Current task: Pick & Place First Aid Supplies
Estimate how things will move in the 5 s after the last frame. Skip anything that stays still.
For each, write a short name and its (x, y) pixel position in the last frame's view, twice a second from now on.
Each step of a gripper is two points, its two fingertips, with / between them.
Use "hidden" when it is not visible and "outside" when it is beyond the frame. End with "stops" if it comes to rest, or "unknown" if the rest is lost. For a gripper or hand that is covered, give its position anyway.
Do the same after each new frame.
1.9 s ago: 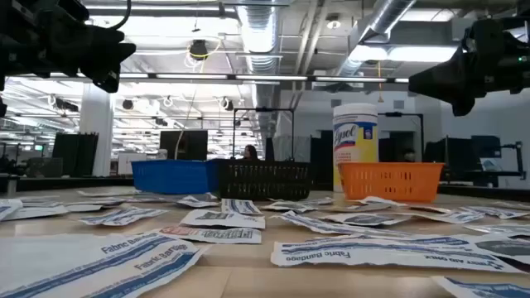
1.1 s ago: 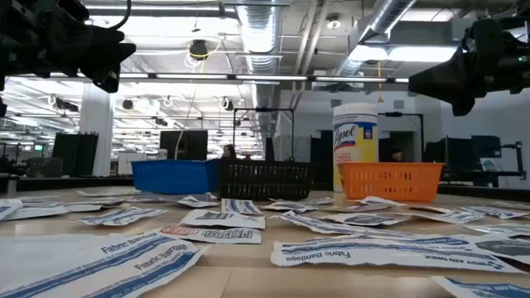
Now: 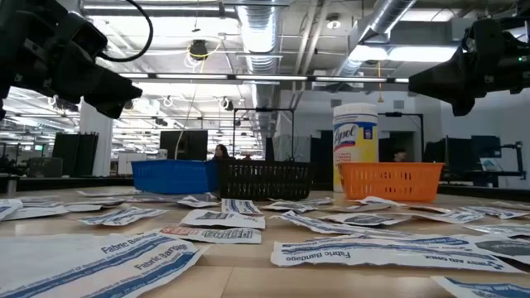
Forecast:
robot's left gripper: (140, 93)/(130, 86) (151, 47)/(141, 40) (165, 54)/(164, 51) (161, 103)/(162, 104) (114, 170)/(116, 171) (110, 181)/(111, 182) (118, 181)/(120, 182) (116, 192)/(117, 193) (121, 188)/(121, 188) (127, 179)/(128, 179) (125, 188)/(126, 190)
robot's right gripper: (409, 81)/(409, 86) (411, 48)/(410, 56) (430, 19)/(432, 26) outside (386, 4)/(388, 9) (358, 21)/(361, 26) (337, 55)/(341, 58) (313, 77)/(316, 79) (284, 91)/(287, 93) (270, 111)/(273, 111) (271, 112)/(274, 112)

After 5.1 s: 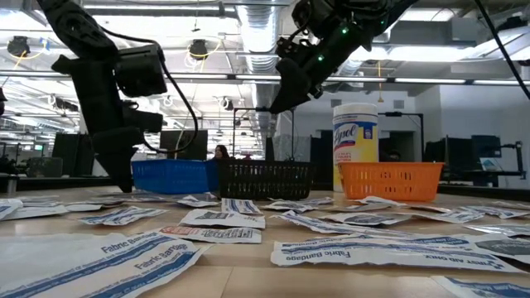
white and blue bandage packet: (111, 193) (110, 190) (129, 171) (188, 122) (209, 83) (209, 79) (210, 75) (211, 72) (214, 71) (217, 70) (221, 72)
robot's left gripper: (123, 190)/(124, 192) (116, 199)/(116, 199) (133, 176)/(133, 176) (201, 117)/(201, 117) (215, 70)/(215, 70) (215, 69)/(215, 69) (215, 69)/(215, 69) (215, 67)/(215, 67) (218, 62)/(218, 62) (222, 67)/(222, 67) (222, 67)/(222, 67)
robot's right gripper: (271, 112)/(274, 112) (271, 112)/(274, 112) (270, 111)/(273, 111) (246, 83)/(250, 86) (226, 64)/(229, 67) (225, 61)/(229, 62) (223, 56)/(228, 58) stops

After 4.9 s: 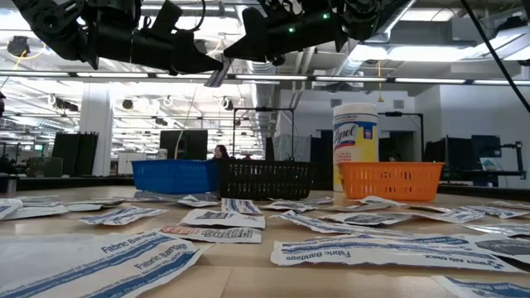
white and blue bandage packet: (219, 70) (230, 83) (238, 78) (239, 69) (233, 62) (231, 60) (232, 61) (233, 62) (235, 65) (237, 67) (240, 69)
robot's left gripper: (222, 67)/(222, 67) (221, 68)/(222, 68) (222, 66)/(225, 64) (228, 55)/(230, 50) (228, 53)/(229, 49) (229, 49)/(231, 45) (238, 50)/(239, 47) (237, 51)/(239, 48) (238, 53)/(238, 52) (238, 56)/(238, 56) (238, 58)/(238, 58)
robot's right gripper: (225, 54)/(226, 54) (234, 67)/(235, 67) (239, 52)/(239, 52) (238, 52)/(238, 52) (232, 38)/(232, 38) (231, 34)/(231, 34) (232, 39)/(232, 39) (232, 39)/(232, 39) (232, 40)/(232, 40) (237, 48)/(237, 48) (238, 49)/(238, 49)

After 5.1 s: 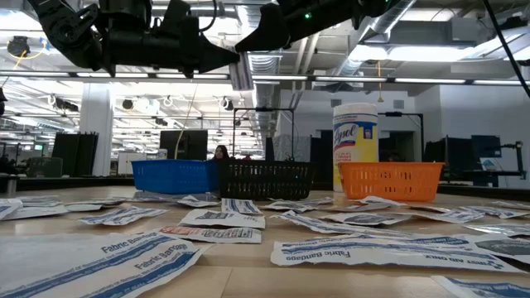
white and blue bandage packet: (240, 69) (243, 67) (243, 69) (240, 68) (239, 68) (239, 69) (241, 70) (243, 71) (241, 73) (229, 83) (200, 91)
robot's left gripper: (238, 59)/(238, 58) (237, 65)/(238, 64) (237, 67)/(237, 66) (236, 62)/(238, 60) (239, 56)/(239, 56) (238, 60)/(238, 60) (238, 63)/(238, 63) (237, 66)/(237, 66) (237, 67)/(237, 67) (224, 90)/(224, 90) (201, 86)/(202, 86)
robot's right gripper: (238, 49)/(238, 49) (240, 48)/(240, 48) (240, 48)/(240, 48) (237, 44)/(237, 44) (238, 48)/(238, 48) (238, 49)/(238, 49) (240, 51)/(240, 51) (239, 47)/(239, 47) (238, 49)/(239, 48) (240, 53)/(243, 51) (243, 58)/(246, 55)

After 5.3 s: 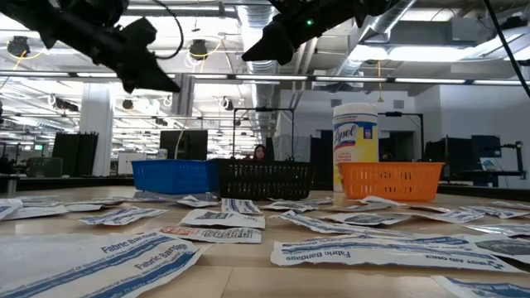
white and blue bandage packet: (183, 95) (176, 145) (180, 161) hidden hidden hidden hidden hidden hidden hidden hidden
white and blue bandage packet: (35, 199) (35, 199) (35, 199) (35, 199) (35, 199) (35, 199) (35, 199) (35, 199) (35, 199) (35, 199) (50, 197)
robot's left gripper: (177, 93)/(177, 93) (174, 138)/(174, 138) (176, 157)/(176, 157) (178, 157)/(179, 155) (178, 161)/(179, 160) (214, 125)/(214, 124) (219, 117)/(215, 113) (167, 128)/(167, 123) (71, 166)/(68, 156) (51, 191)/(44, 188) (48, 200)/(43, 199)
robot's right gripper: (243, 58)/(246, 55) (243, 59)/(246, 56) (243, 59)/(246, 56) (243, 59)/(246, 56) (243, 59)/(246, 56) (243, 59)/(246, 56) (245, 59)/(248, 56) (302, 55)/(301, 57) (289, 96)/(287, 97) (281, 97)/(279, 97) (281, 99)/(279, 100)

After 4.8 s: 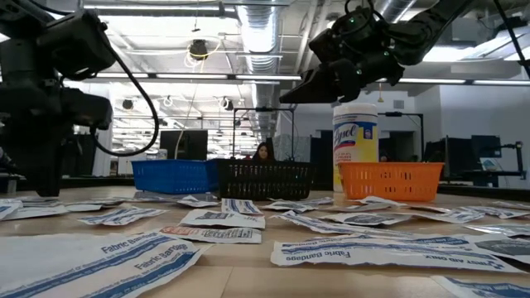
white and blue bandage packet: (35, 199) (74, 192) (119, 171) (163, 146) (174, 147) hidden hidden hidden hidden hidden hidden
robot's left gripper: (44, 200)/(37, 198) (87, 191)/(87, 191) (139, 165)/(139, 165) (179, 122)/(179, 122) (176, 157)/(176, 157) (175, 173)/(176, 173) (193, 143)/(194, 143) (186, 131)/(183, 126) (160, 190)/(152, 185) (155, 204)/(151, 203) (159, 182)/(159, 181)

